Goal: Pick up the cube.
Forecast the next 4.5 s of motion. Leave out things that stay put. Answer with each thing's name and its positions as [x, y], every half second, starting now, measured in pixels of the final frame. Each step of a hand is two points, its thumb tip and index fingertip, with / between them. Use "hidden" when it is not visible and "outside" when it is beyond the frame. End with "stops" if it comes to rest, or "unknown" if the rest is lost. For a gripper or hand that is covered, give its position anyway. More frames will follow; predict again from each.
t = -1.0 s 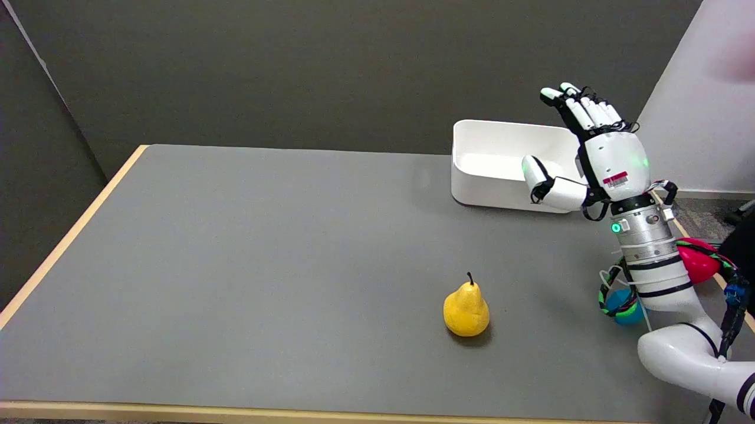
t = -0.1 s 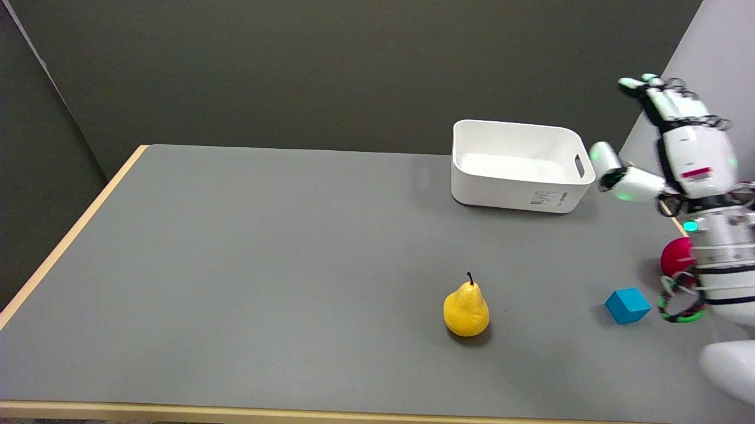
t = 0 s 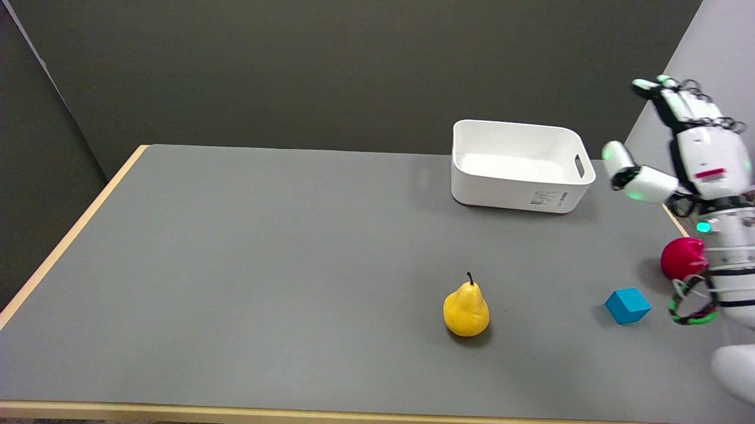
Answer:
white five-fingered robot hand: [611, 147]/[637, 85] [658, 167]/[684, 115] [628, 216]/[649, 163] [600, 269]/[613, 216] [596, 293]/[609, 243] [598, 309]/[611, 261] [600, 314]/[614, 270] [603, 313]/[617, 273] [607, 311]/[620, 285] [601, 304]/[619, 281]

